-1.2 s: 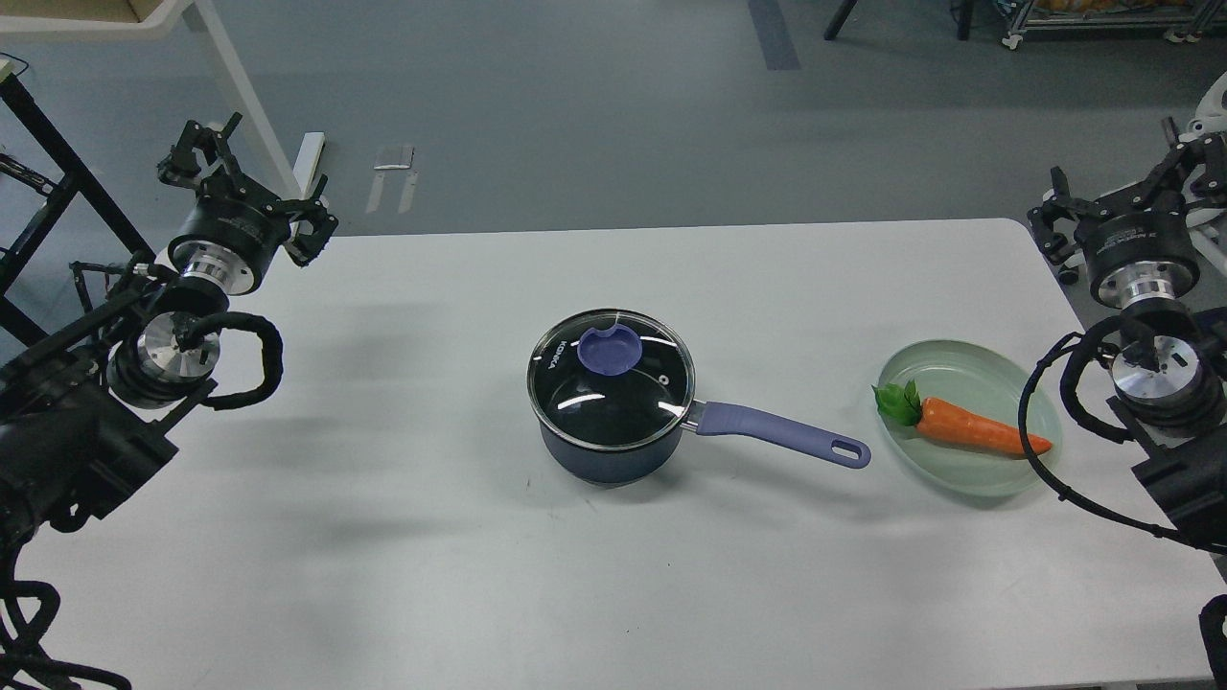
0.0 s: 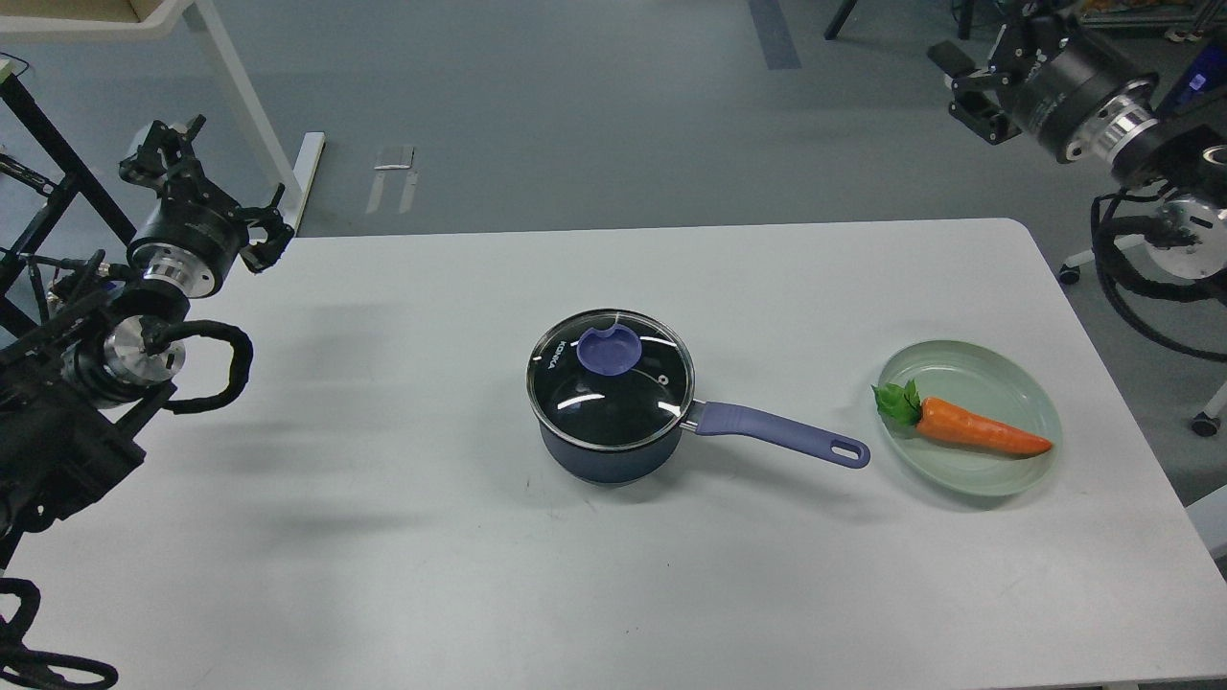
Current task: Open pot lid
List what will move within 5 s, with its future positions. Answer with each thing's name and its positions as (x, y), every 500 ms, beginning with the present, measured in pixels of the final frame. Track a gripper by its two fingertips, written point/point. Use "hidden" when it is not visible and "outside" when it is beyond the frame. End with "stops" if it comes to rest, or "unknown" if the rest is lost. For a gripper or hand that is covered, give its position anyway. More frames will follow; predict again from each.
glass lid with purple knob: (612, 378) (612, 378) (612, 378) (612, 377) (615, 373) (615, 372) (610, 372) (608, 370) (608, 367) (610, 363) (521, 350)
robot's left gripper: (193, 123)/(268, 184) (188, 119)/(261, 183) (219, 117)/(292, 182) (227, 110)/(299, 177) (253, 113)/(320, 183) (487, 91)/(482, 161) (651, 256)/(596, 224) (633, 360)/(588, 308) (619, 367)/(577, 319) (610, 355)/(590, 332) (573, 328)/(553, 306)
robot's right gripper: outside/(929, 44) (701, 284)/(754, 274) (778, 464)/(812, 411) (773, 462)/(789, 433) (780, 456)/(786, 443) (779, 447)/(785, 435) (776, 438)/(781, 426) stops

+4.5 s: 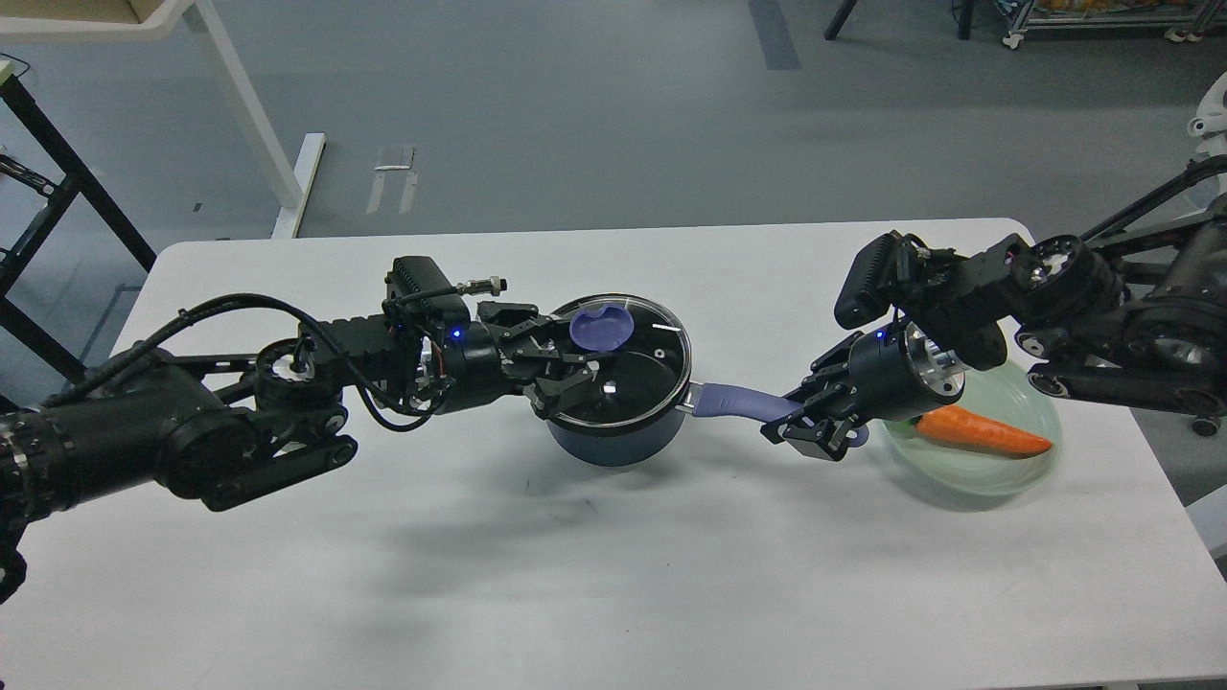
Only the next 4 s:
glass lid with purple knob: (610, 362) (511, 349) (413, 335) (321, 378) (286, 409) stops
robot's left gripper: (609, 354)/(588, 331) (566, 327)/(546, 304) (421, 316)/(400, 295) (281, 382)/(255, 366) (282, 419)/(250, 401) (288, 407)/(228, 380) (229, 245)/(167, 260) (213, 107)/(229, 180) (278, 63)/(335, 137)
robot's right gripper: (772, 433)/(779, 418) (772, 433)/(779, 418) (773, 432)/(780, 417) (773, 421)/(780, 406) (771, 425)/(777, 410) (768, 434)/(790, 386) (743, 349)/(782, 296) (850, 54)/(885, 86) outside/(984, 74)

